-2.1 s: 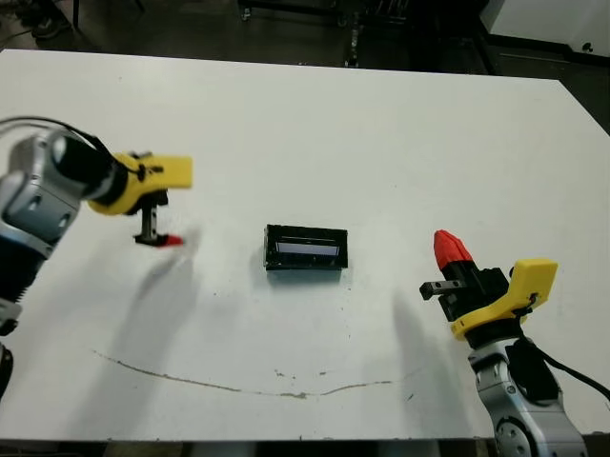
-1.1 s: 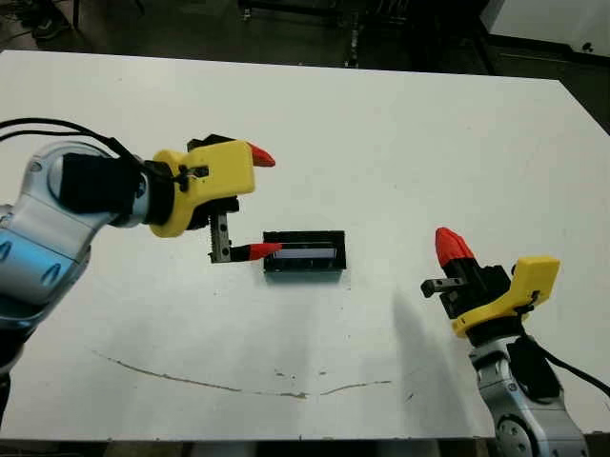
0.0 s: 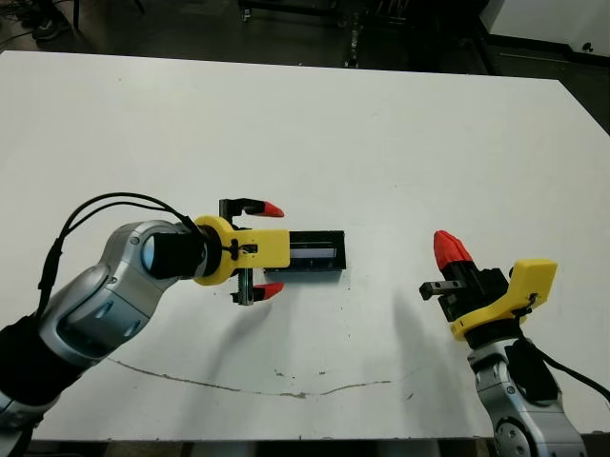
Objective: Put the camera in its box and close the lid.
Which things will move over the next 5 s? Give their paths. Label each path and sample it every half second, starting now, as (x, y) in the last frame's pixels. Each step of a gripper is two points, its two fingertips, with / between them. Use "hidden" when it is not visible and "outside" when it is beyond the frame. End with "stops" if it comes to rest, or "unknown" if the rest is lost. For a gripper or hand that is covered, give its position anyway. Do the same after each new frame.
black box lid: (304, 250) (304, 250) (304, 250) (304, 250) (304, 250) (304, 249) (305, 251) (304, 250) (303, 225) (296, 211) (280, 221)
left gripper: (284, 285)/(284, 215) (275, 287)/(276, 221) (277, 283)/(277, 218) (278, 280)/(279, 215) (277, 277)/(279, 211) (276, 280)/(288, 217) (280, 271)/(288, 228) (281, 273)/(287, 228) (282, 248)/(281, 206) (277, 232)/(271, 194) (262, 240)/(257, 207)

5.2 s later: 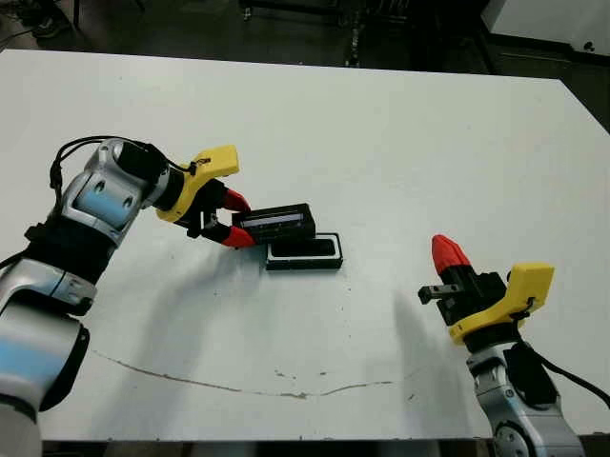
black box lid: (274, 225) (280, 230) (285, 235) (289, 240) (292, 241) (295, 242) (297, 244) (300, 245) (311, 245) stops
left gripper: (255, 243)/(251, 211) (263, 249)/(257, 220) (267, 255)/(261, 225) (271, 261)/(264, 229) (272, 262)/(267, 229) (275, 263)/(272, 229) (280, 263)/(276, 228) (282, 263)/(279, 228) (295, 261)/(290, 227) stops

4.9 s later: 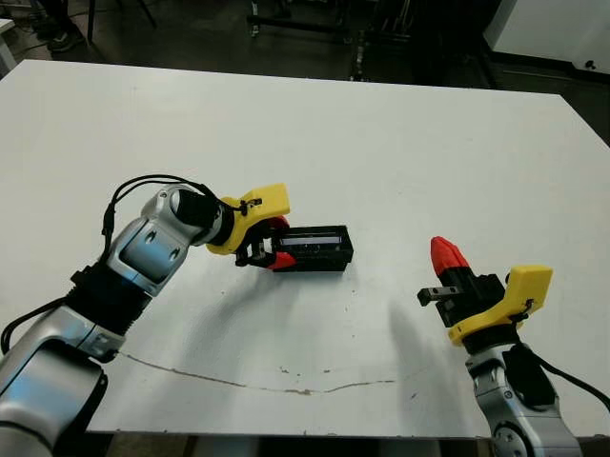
black box lid: (312, 246) (307, 246) (303, 246) (299, 246) (297, 246) (296, 246) (297, 245) (300, 245) stops
left gripper: (296, 262)/(291, 228) (292, 261)/(286, 228) (287, 261)/(282, 228) (283, 263)/(278, 228) (282, 264)/(275, 228) (281, 264)/(274, 228) (276, 271)/(270, 228) (274, 282)/(269, 228) (274, 289)/(272, 229) (252, 278)/(249, 213) (219, 257)/(207, 194)

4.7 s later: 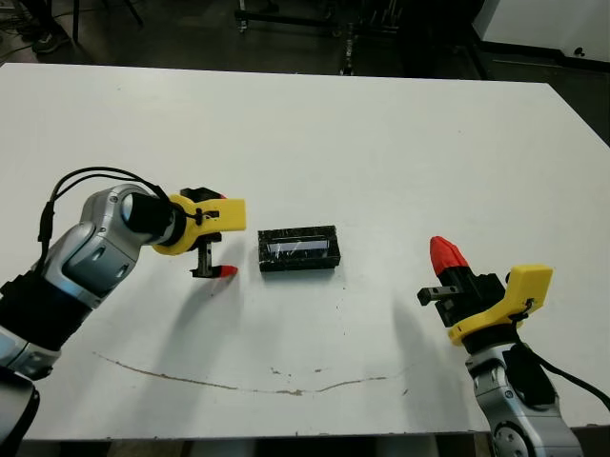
left gripper: (238, 270)/(233, 203) (206, 248)/(191, 189) (258, 194)/(244, 161) (305, 164)/(297, 155) (315, 213)/(311, 208) (313, 230)/(310, 225) (313, 233)/(310, 228) (315, 234)/(312, 229) (316, 233)/(313, 229) (310, 249)/(307, 244) (271, 210)/(268, 206)

